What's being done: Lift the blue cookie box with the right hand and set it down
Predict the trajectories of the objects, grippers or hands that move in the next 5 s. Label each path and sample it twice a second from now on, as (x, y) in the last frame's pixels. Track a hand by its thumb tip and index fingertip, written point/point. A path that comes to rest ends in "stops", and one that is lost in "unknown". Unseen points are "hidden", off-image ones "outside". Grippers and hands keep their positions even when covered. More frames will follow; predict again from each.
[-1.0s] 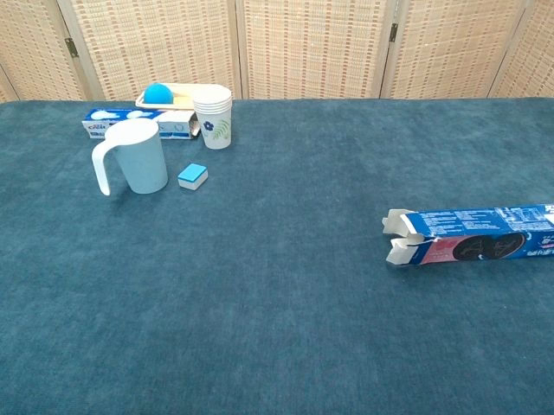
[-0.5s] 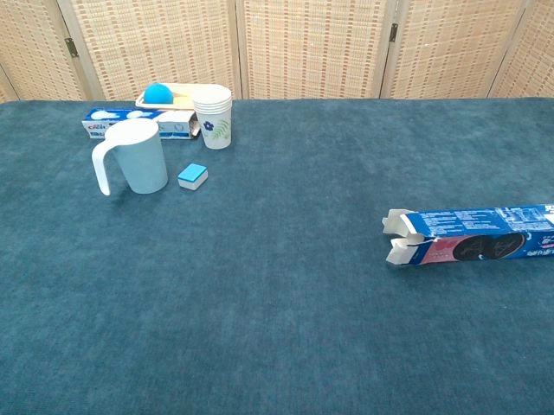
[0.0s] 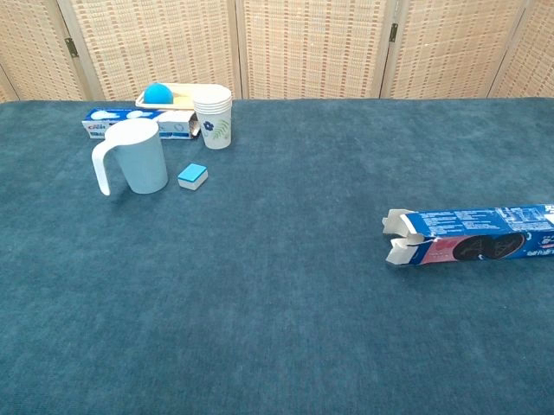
blue cookie box: (490, 233) (490, 233) (490, 233) (490, 233) (486, 214) (506, 178) (535, 161) (526, 120) (473, 150) (433, 209) (418, 241)
blue foil cookie packet: hidden hidden hidden hidden hidden hidden (520, 201) (511, 211) stops
black right hand: outside (552, 220)/(545, 187) (552, 235)/(542, 197) (552, 239)/(547, 207) (552, 214)/(551, 182) outside outside outside (532, 166)/(522, 124) (523, 169)/(508, 141) (525, 141)/(500, 137)

